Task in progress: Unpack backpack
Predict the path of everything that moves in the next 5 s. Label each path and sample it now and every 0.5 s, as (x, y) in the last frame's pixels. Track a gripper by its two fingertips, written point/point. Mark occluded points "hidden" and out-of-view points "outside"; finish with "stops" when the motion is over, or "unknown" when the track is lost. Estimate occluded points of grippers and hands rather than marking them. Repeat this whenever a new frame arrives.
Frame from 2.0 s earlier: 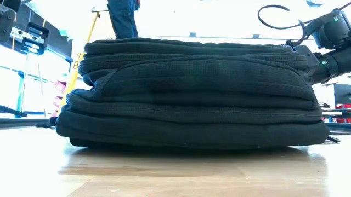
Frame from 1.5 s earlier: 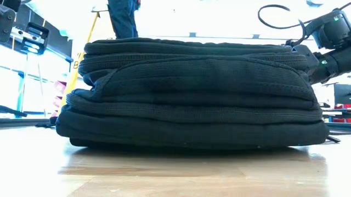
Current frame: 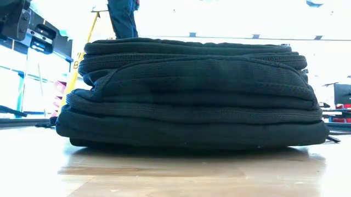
black backpack: (192, 96) (192, 96) (192, 96) (191, 98) (190, 98) (175, 82) (167, 61) (160, 52) (156, 52) (154, 54) (151, 57)
right gripper: outside outside (222, 63)/(269, 66) (221, 65)/(254, 73) (218, 72)/(237, 82) (188, 41)/(193, 47) outside outside outside outside outside

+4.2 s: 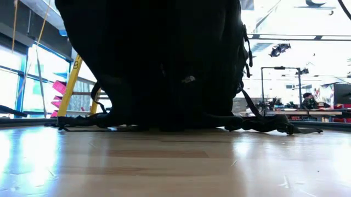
black backpack: (155, 53) (152, 55) (138, 57) (112, 59) (98, 62) (89, 67) (81, 84) (80, 89) (80, 88) (80, 82) (80, 68)
right gripper: outside outside outside outside (227, 24)/(232, 29) (196, 15)/(199, 18) (200, 23)/(204, 28) (199, 30)/(204, 36) (190, 54)/(194, 59) (179, 64)/(183, 68) (190, 79)/(193, 82)

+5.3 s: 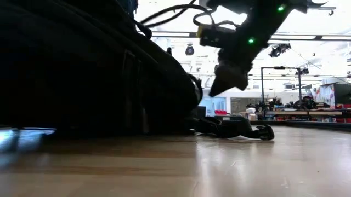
black backpack: (80, 67) (78, 67) (86, 65) (93, 63) (106, 61) (118, 59) (166, 59) (231, 93) (233, 99) (230, 98) (227, 98)
left gripper: outside outside outside outside outside outside outside (55, 25)/(53, 21) (120, 74)/(117, 71) (131, 68)/(128, 67) (142, 63)/(139, 63)
right gripper: (209, 94)/(212, 96) (207, 72)/(209, 78) (211, 51)/(213, 55) (214, 30)/(217, 32) outside outside outside (251, 67)/(257, 72) (248, 73)/(254, 78) (245, 70)/(251, 77) (243, 68)/(248, 75)

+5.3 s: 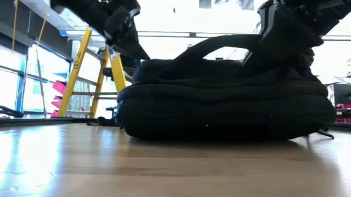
black backpack: (226, 97) (226, 97) (226, 97) (223, 98) (218, 99) (217, 99) (217, 99) (212, 98) (208, 98) stops
left gripper: (149, 60)/(146, 60) (126, 98)/(124, 96) (126, 108)/(125, 106) (120, 100)/(122, 98) (115, 95)/(118, 93) (122, 101)/(124, 99) (124, 103)/(126, 101) (122, 95)/(125, 93) (127, 100)/(131, 96) (135, 99)/(139, 93) (154, 77)/(157, 67)
right gripper: (241, 67)/(246, 74) (241, 67)/(246, 74) (239, 67)/(245, 74) (237, 67)/(242, 75) (230, 70)/(235, 77) (229, 71)/(235, 78) (229, 71)/(234, 78) (229, 71)/(234, 77) (239, 74)/(245, 78) (247, 77)/(254, 79) outside

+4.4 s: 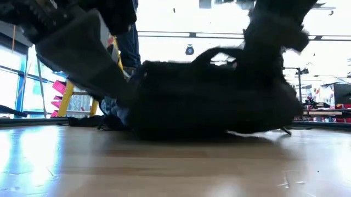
black backpack: (204, 97) (206, 97) (209, 96) (211, 96) (213, 95) (215, 95) (222, 94) (221, 92) (215, 90) (210, 87) (178, 84)
left gripper: (132, 104)/(135, 99) (150, 81)/(154, 73) (169, 59)/(172, 47) (188, 36)/(190, 21) (172, 36)/(177, 14) (157, 36)/(165, 8) (147, 22)/(152, 9) (144, 23)/(147, 17) (144, 36)/(149, 29) (144, 49)/(151, 40) (134, 28)/(139, 21)
right gripper: (247, 77)/(254, 79) outside outside outside outside (148, 36)/(154, 43) (164, 32)/(170, 41) (179, 28)/(185, 37) (191, 24)/(196, 33) (203, 20)/(207, 28) (235, 22)/(240, 28)

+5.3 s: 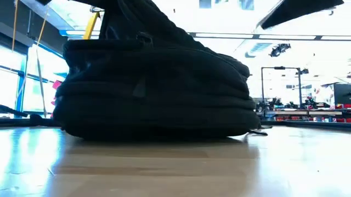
black backpack: (155, 82) (166, 80) (166, 82) (162, 84) (163, 82) (163, 82) (163, 82) (166, 80) (169, 78) (173, 76) (168, 72)
left gripper: (127, 11)/(131, 5) (132, 4)/(135, 1) outside outside outside outside outside outside outside (123, 11)/(126, 5) (116, 8)/(118, 3)
right gripper: (258, 25)/(264, 29) (167, 16)/(173, 23) (162, 52)/(170, 56) (157, 72)/(166, 75) (165, 54)/(172, 58) (157, 38)/(165, 44) (160, 40)/(166, 45) (176, 44)/(182, 49) (192, 48)/(199, 52) (208, 52)/(215, 56) (229, 57)/(236, 61)

